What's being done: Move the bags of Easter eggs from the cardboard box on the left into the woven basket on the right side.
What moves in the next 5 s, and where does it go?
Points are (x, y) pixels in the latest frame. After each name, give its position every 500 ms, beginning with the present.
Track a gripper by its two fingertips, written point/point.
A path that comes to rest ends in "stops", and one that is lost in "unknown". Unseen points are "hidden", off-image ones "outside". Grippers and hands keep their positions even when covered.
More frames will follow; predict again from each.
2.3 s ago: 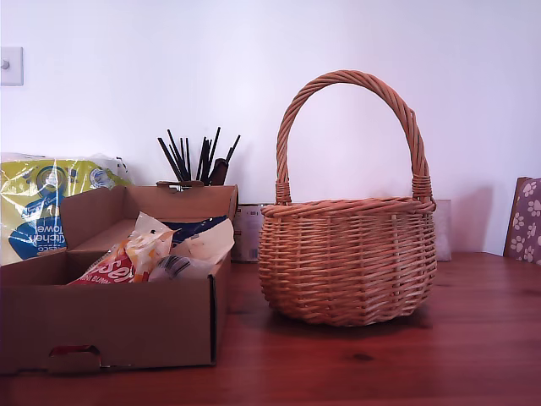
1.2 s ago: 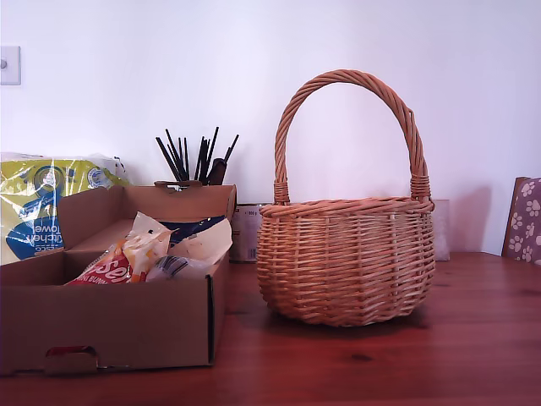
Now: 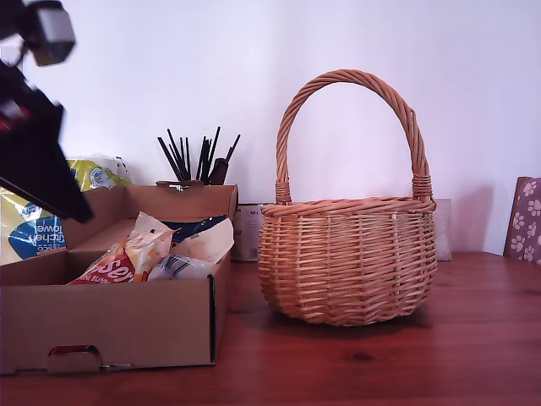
red Maltesers bag: (117, 271) (117, 271) (110, 274) (91, 246) (125, 168) (254, 139) (341, 148) (344, 167) (340, 172) hidden hidden
black robot gripper: (83, 222)/(91, 217) (100, 301)/(115, 288) (98, 301)/(107, 294) (99, 251)/(107, 246) (135, 161)/(142, 156) (258, 133)/(263, 128) (342, 145)/(347, 139) (342, 171)/(347, 165) (323, 166)/(328, 160) (291, 131)/(298, 126) (230, 123)/(238, 118)

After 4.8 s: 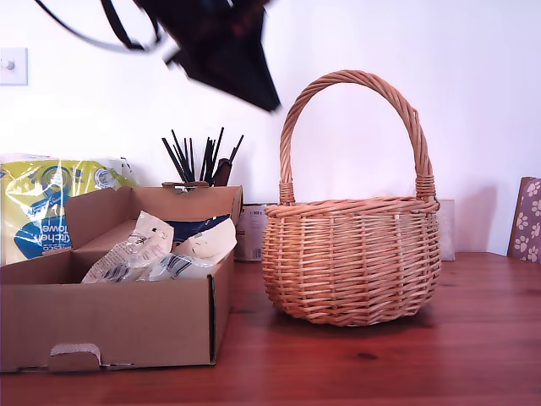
clear and white printed egg bag: (132, 257) (132, 257) (131, 258) (129, 261) (123, 263) (102, 256) (124, 237) (211, 198) (299, 160) (345, 174) (343, 224)
black robot gripper: (271, 111)/(280, 106) (169, 142)/(176, 137) (90, 180)/(98, 174) (107, 247)/(120, 236) (117, 296)/(134, 282) (101, 273)/(114, 263) (126, 241)/(136, 235) (214, 198)/(222, 191) (302, 154)/(308, 148) (348, 165)/(354, 159) (326, 202)/(346, 198)

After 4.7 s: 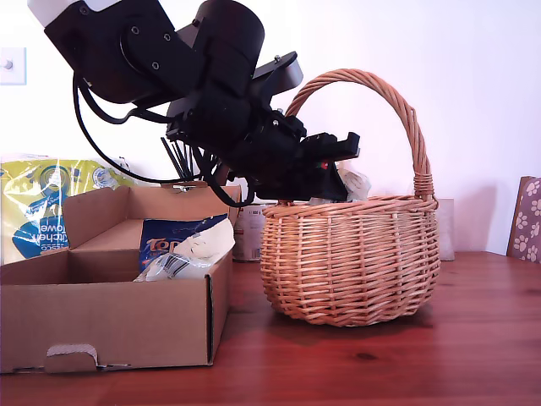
clear and white printed egg bag: (340, 211) (345, 232) stops
clear egg bag with cream top: (188, 262) (188, 262) (188, 262) (188, 262) (188, 262) (188, 262) (188, 262) (186, 267) (172, 256) (212, 155) (289, 114)
black robot gripper: (341, 201)/(347, 195) (315, 203)/(346, 200) (310, 176)/(336, 173) (216, 174)/(232, 169) (141, 179)/(153, 173) (139, 210)/(172, 208) (149, 253)/(192, 252) (169, 283)/(190, 276) (167, 274)/(175, 268) (210, 161)/(217, 156) (290, 119)/(296, 114)

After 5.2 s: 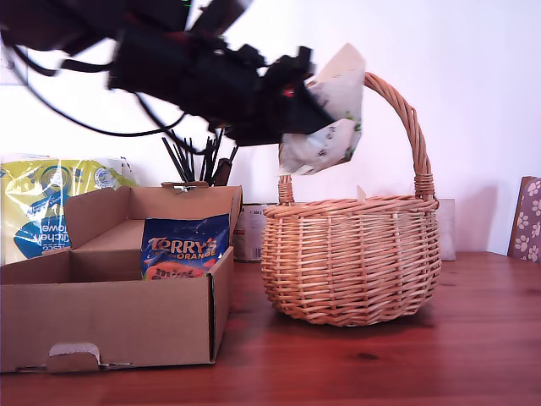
clear egg bag with cream top: (325, 118) (362, 188) (371, 193) (380, 200) stops
blue Terry's mini eggs bag: (184, 264) (184, 264) (184, 264) (184, 264) (184, 264) (184, 264) (184, 264) (184, 264) (184, 264) (183, 263) (189, 241)
black robot gripper: (328, 126)/(334, 121) (365, 199)/(372, 194) (351, 196)/(376, 195) (344, 184)/(385, 184) (308, 126)/(332, 120) (188, 156)/(202, 150) (115, 189)/(123, 183) (140, 257)/(166, 250) (145, 283)/(188, 270) (161, 284)/(185, 275) (178, 258)/(183, 253)

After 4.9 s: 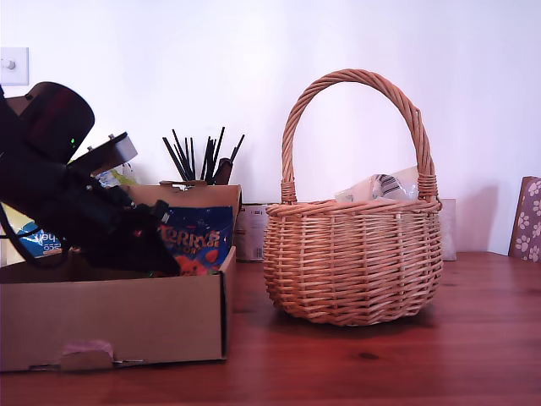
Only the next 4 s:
blue Terry's mini eggs bag: (186, 258) (200, 173) (272, 106) (325, 138) (325, 196) (327, 190) (323, 193) stops
black robot gripper: (175, 275)/(180, 270) (190, 188)/(195, 184) (261, 123)/(266, 118) (309, 147)/(314, 143) (321, 211)/(326, 206) (308, 199)/(323, 196) (285, 188)/(314, 181) outside outside

